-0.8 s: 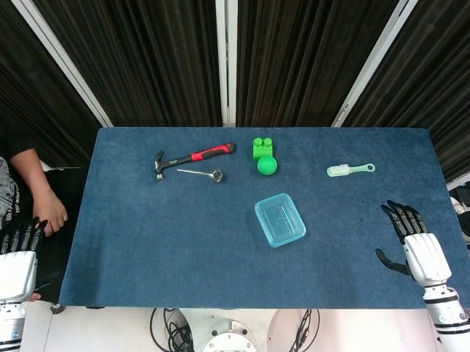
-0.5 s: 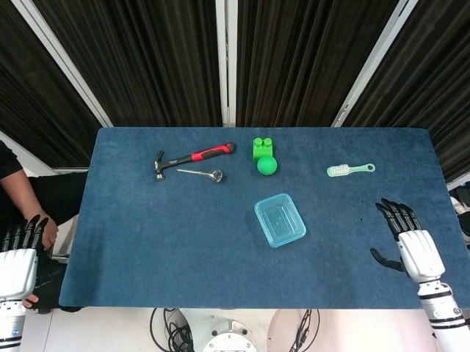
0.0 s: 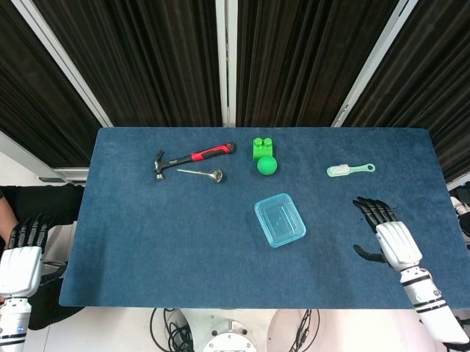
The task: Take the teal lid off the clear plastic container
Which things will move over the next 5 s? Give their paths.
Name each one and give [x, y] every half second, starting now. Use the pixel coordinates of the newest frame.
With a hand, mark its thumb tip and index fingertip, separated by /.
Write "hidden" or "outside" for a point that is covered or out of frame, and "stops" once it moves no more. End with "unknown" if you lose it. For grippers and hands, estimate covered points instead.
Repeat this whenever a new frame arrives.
teal lid: [280, 220] [280, 220] [279, 220] [261, 237] [258, 240] [244, 237] [235, 235] [231, 234] [231, 234] [232, 234] [235, 233]
clear plastic container: [280, 221] [280, 221] [279, 221] [261, 237] [258, 241] [244, 238] [235, 236] [231, 235] [231, 235] [232, 235] [235, 234]
left robot hand: [66, 264]/[51, 216] [69, 263]/[55, 214] [70, 263]/[58, 213] [69, 263]/[55, 214] [71, 263]/[60, 214] [74, 262]/[64, 213] [122, 252]/[130, 205] [172, 250]/[193, 205] [203, 256]/[226, 212] [214, 255]/[237, 211] [216, 253]/[237, 210]
right robot hand: [354, 246]/[352, 202] [333, 221]/[319, 198] [306, 210]/[291, 197] [273, 227]/[255, 214] [292, 242]/[275, 208] [273, 246]/[253, 206] [280, 235]/[262, 194] [299, 230]/[285, 187] [313, 235]/[301, 192] [308, 245]/[294, 203] [284, 254]/[266, 217]

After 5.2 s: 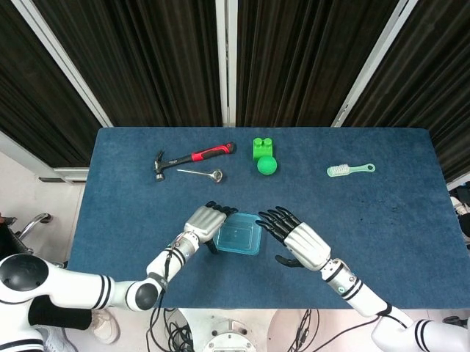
teal lid: [236, 233] [236, 233] [236, 232] [237, 232] [237, 231] [237, 230] [237, 230] [237, 231] [237, 228] [238, 216] [272, 194]
left robot hand: [217, 253]/[238, 210] [218, 252]/[237, 210] [219, 252]/[238, 210] [219, 252]/[239, 210] [219, 252]/[238, 209] [218, 251]/[237, 209] [219, 252]/[238, 209] [219, 253]/[238, 209] [213, 249]/[233, 203] [186, 236]/[197, 188] [143, 227]/[141, 177]
right robot hand: [276, 257]/[256, 221] [266, 255]/[246, 223] [256, 255]/[236, 225] [252, 256]/[232, 225] [253, 254]/[233, 223] [254, 253]/[234, 221] [256, 251]/[236, 220] [257, 250]/[238, 227] [255, 247]/[249, 240] [254, 237]/[250, 231] [285, 214]/[283, 207]

